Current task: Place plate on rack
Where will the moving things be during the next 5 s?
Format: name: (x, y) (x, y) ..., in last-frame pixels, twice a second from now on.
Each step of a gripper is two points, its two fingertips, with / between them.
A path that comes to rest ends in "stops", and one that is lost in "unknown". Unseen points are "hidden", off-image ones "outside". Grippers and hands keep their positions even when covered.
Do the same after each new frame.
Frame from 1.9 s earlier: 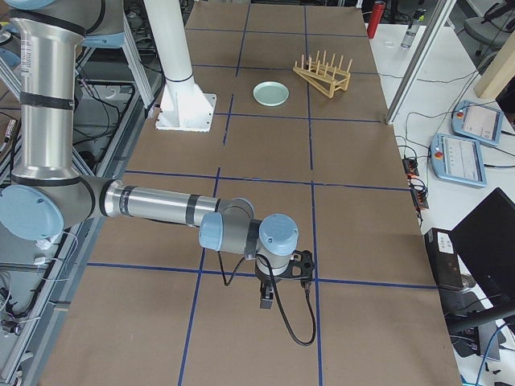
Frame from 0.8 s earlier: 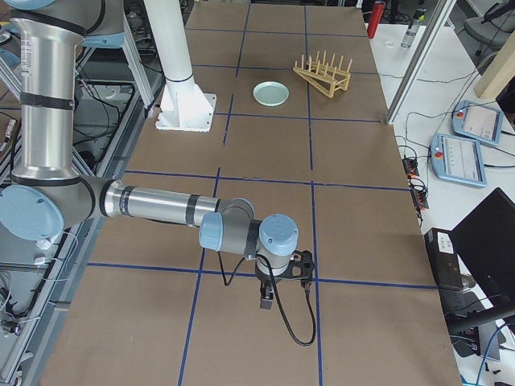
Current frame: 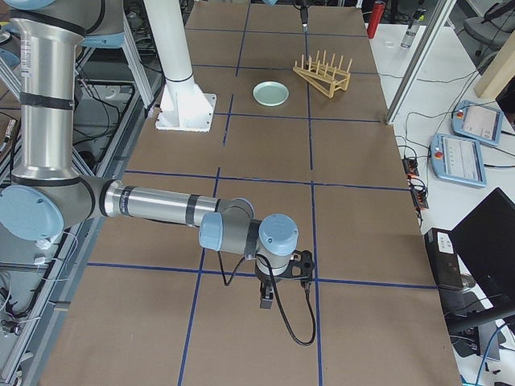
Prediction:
pale green plate: (270, 93) (270, 93) (270, 93) (270, 93) (269, 93) (267, 93) (265, 93) (269, 87) (282, 76) (305, 62) (328, 48)
right gripper: (305, 31)/(304, 27) (296, 61)/(295, 56) (287, 90)/(285, 84) (280, 105)/(277, 98) (276, 106)/(274, 100) (274, 105)/(272, 101) (272, 104)/(271, 102) (276, 95)/(275, 93) (290, 79)/(289, 78) (313, 57)/(312, 57) (337, 36)/(335, 36)

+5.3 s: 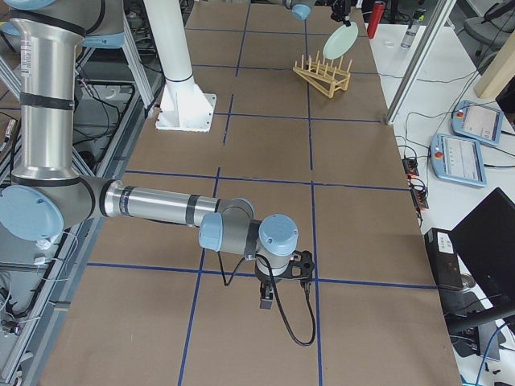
pale green plate: (340, 41) (346, 42) (345, 47) (344, 52) (341, 58) (340, 62) stops
right gripper: (349, 25)/(347, 26) (354, 26)/(351, 28) (353, 32)/(351, 33) (352, 37)/(350, 38) (348, 43)/(345, 44) (346, 44)/(340, 49) (337, 39)/(330, 43) (323, 35)/(317, 32) outside outside outside

